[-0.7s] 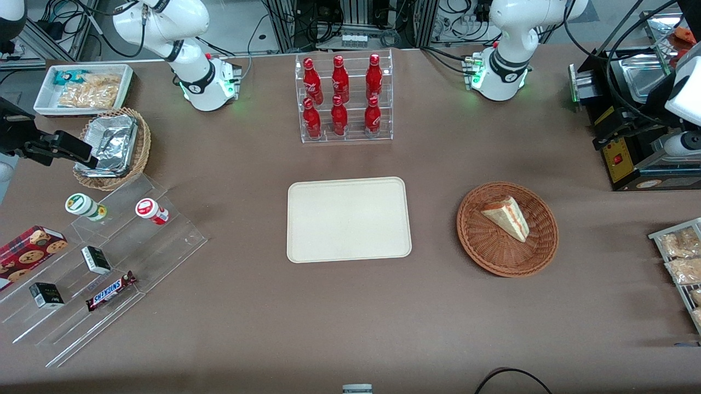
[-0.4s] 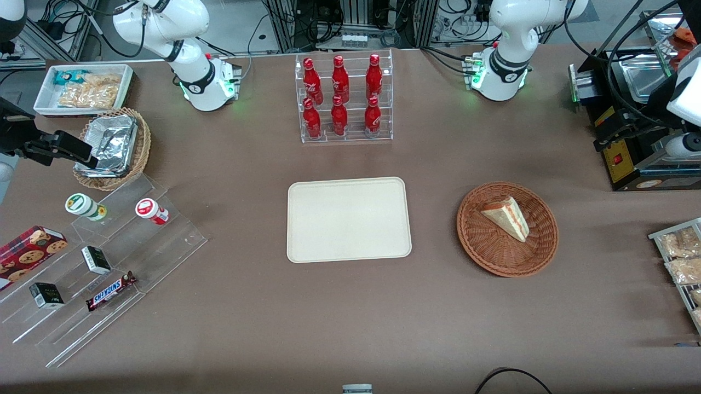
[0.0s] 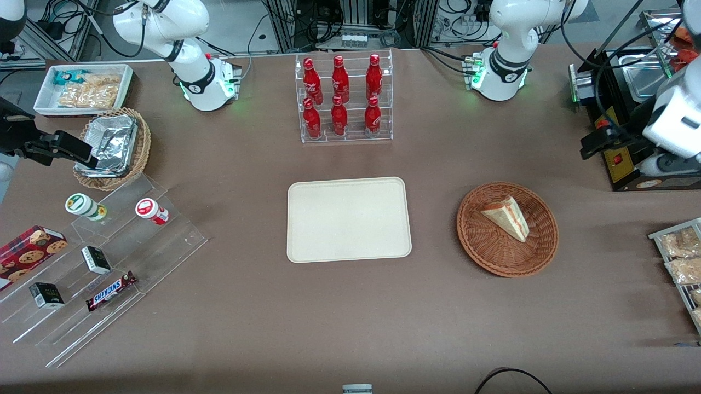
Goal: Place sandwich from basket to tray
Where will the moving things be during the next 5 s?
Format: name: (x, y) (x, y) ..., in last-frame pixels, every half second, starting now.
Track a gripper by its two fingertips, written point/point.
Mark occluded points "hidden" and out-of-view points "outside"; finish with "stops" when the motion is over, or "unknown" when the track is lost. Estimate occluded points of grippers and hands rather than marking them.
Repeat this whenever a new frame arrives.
triangular sandwich: (507, 217) (507, 217) (507, 217) (507, 217) (507, 218) (507, 220) (516, 220) (479, 219) (404, 219) (354, 219) (347, 215)
gripper: (584, 155)/(629, 148) (537, 200)/(569, 185) (510, 216)/(529, 193) (502, 218)/(519, 196) (499, 222)/(516, 200) (500, 221)/(509, 208) (513, 218)/(517, 213) (480, 206)/(487, 201) (388, 198)/(394, 196) (349, 204)/(353, 203) (345, 204)/(349, 204)

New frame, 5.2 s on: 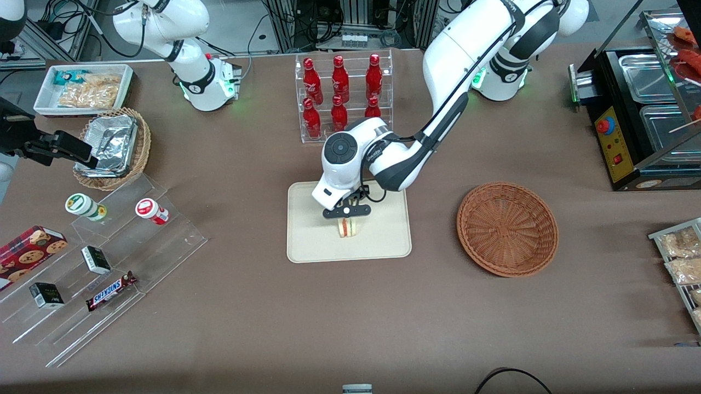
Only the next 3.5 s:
gripper: (340, 203)/(351, 202) (327, 207)/(357, 204) (383, 201)/(418, 188) (477, 185)/(514, 164) (544, 153)/(589, 138) (585, 134)/(631, 124) (595, 135)/(641, 125) (594, 137)/(640, 129)

